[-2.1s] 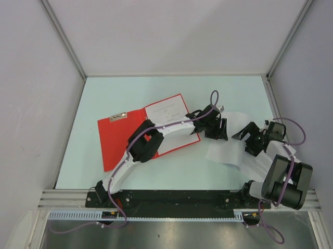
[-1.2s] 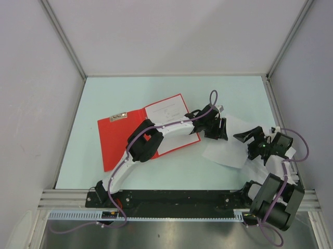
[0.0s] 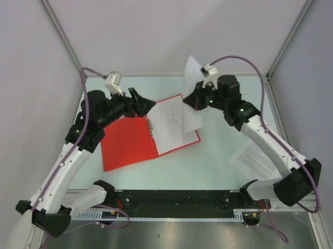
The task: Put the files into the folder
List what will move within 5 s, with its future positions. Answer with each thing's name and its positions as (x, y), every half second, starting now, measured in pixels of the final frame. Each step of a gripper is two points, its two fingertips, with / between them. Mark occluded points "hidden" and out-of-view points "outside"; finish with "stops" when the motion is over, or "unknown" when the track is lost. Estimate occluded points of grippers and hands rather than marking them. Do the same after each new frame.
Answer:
blank white paper sheet: (192, 96) (173, 115) (175, 121) (172, 121) (171, 121) (171, 123) (171, 123) (171, 124) stops
robot's left gripper: (142, 101)/(155, 101) (129, 125)/(143, 122) (132, 125)/(145, 122) (133, 126)/(145, 122) (132, 125)/(145, 122) (133, 126)/(145, 123) (133, 126)/(146, 123) (135, 126)/(148, 122) (136, 122)/(148, 117) (142, 120)/(150, 116) (144, 119)/(151, 115)
robot's right gripper: (185, 100)/(185, 100) (179, 107)/(179, 107) (183, 114)/(183, 114) (181, 114)/(181, 114) (179, 114)/(179, 114) (178, 117)/(178, 117) (176, 118)/(176, 118) (176, 114)/(186, 116) (166, 113)/(174, 112) (162, 126)/(162, 126) (163, 131)/(163, 131)

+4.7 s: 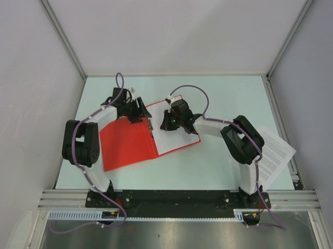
robot's left gripper: (143, 120)/(151, 116) (144, 118)/(152, 114) (143, 116)/(150, 112) (145, 116)/(153, 112) (149, 115)/(156, 111) (151, 122)/(160, 117) (152, 111)/(153, 110) (154, 115)/(154, 115) stops
robot's right gripper: (161, 127)/(161, 127) (163, 132)/(163, 132) (162, 131)/(162, 131) (161, 131)/(161, 131) (161, 131)/(161, 131) (161, 131)/(161, 131) (160, 131)/(160, 131) (162, 131)/(162, 131) (155, 129)/(160, 132) (149, 127)/(152, 132) (146, 126)/(148, 129)

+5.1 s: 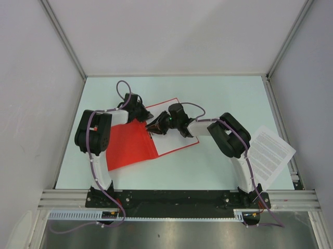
robot's left gripper: (153, 116)/(153, 116) (153, 116)/(153, 116) (153, 116)/(154, 116) (144, 115)/(147, 114) (145, 125)/(148, 124) (145, 126)/(147, 126) (146, 126)/(146, 126) (147, 126)/(147, 126) (147, 126)/(147, 126) (144, 127)/(153, 124) (116, 108)/(128, 104)
robot's right gripper: (146, 127)/(147, 129) (147, 130)/(147, 130) (151, 135)/(151, 135) (151, 135)/(151, 135) (152, 135)/(152, 135) (152, 135)/(152, 135) (155, 135)/(155, 135) (155, 137)/(155, 137) (153, 136)/(153, 136) (153, 133)/(158, 136) (144, 141)/(151, 140)

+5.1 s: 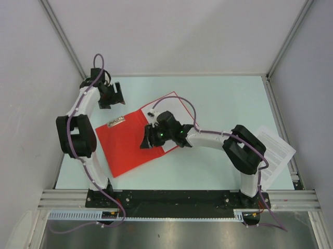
red folder: (148, 132) (149, 132) (163, 128) (176, 125) (174, 129) (172, 132) (171, 135) stops
blank white paper sheet: (171, 122) (171, 121) (169, 114) (168, 106) (166, 108) (164, 110) (163, 112) (164, 113) (165, 113) stops
robot's left gripper: (112, 107)/(125, 103) (110, 120)/(117, 118) (117, 125)/(122, 123) (145, 146)/(152, 141) (139, 150)/(149, 146) (132, 155)/(145, 151) (141, 149)/(146, 147) (144, 156)/(147, 155) (146, 156)/(146, 156) stops
robot's right gripper: (142, 147)/(147, 145) (146, 166)/(147, 165) (159, 161)/(163, 160) (197, 124)/(209, 125) (182, 126)/(196, 125) (193, 124)/(209, 122) (159, 143)/(170, 140) (147, 167)/(150, 166) (150, 170)/(151, 170) (150, 169)/(152, 169) (152, 168)/(154, 169)

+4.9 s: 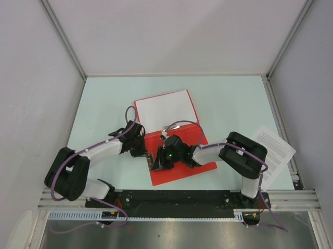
red folder: (172, 135) (173, 136) (174, 136) (174, 137) (175, 138) (170, 131) (169, 129) (166, 128) stops
blank white paper sheet: (166, 112) (168, 112) (168, 112) (169, 113) (173, 113) (162, 110) (160, 108) (156, 106) stops
robot's left gripper: (147, 155)/(147, 155) (147, 155)/(147, 155) (146, 155)/(146, 155) (146, 155)/(146, 155) (146, 154)/(146, 154) (147, 153)/(147, 153) (138, 152)/(147, 150) (131, 140)/(144, 137) (126, 135)/(140, 132) (145, 138)/(159, 138) (191, 144)/(204, 148)
robot's right gripper: (152, 169)/(154, 169) (151, 169)/(152, 169) (150, 169)/(151, 169) (151, 169)/(151, 169) (151, 168)/(151, 168) (154, 165)/(154, 165) (154, 159)/(154, 159) (144, 154)/(145, 155) (129, 128)/(133, 134) (172, 103)/(184, 109) (258, 145)/(267, 161)

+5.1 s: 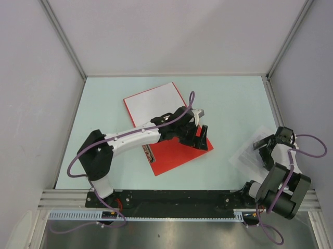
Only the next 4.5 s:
printed paper sheet: (263, 157) (263, 157) (263, 157) (260, 154) (255, 146) (251, 137) stops
robot's left gripper: (194, 144)/(207, 148) (196, 141)/(209, 144) (207, 133)/(220, 135) (212, 141)/(224, 143) (211, 141)/(223, 143) (222, 120)/(232, 123) (225, 133)/(228, 132) stops
robot's right gripper: (256, 149)/(265, 165) (245, 127)/(252, 141) (262, 126)/(270, 142) (277, 156)/(280, 174) (270, 152)/(274, 169) (247, 138)/(256, 152) (244, 140)/(252, 155) (237, 137)/(244, 151) (232, 139)/(235, 154) (233, 139)/(234, 153)

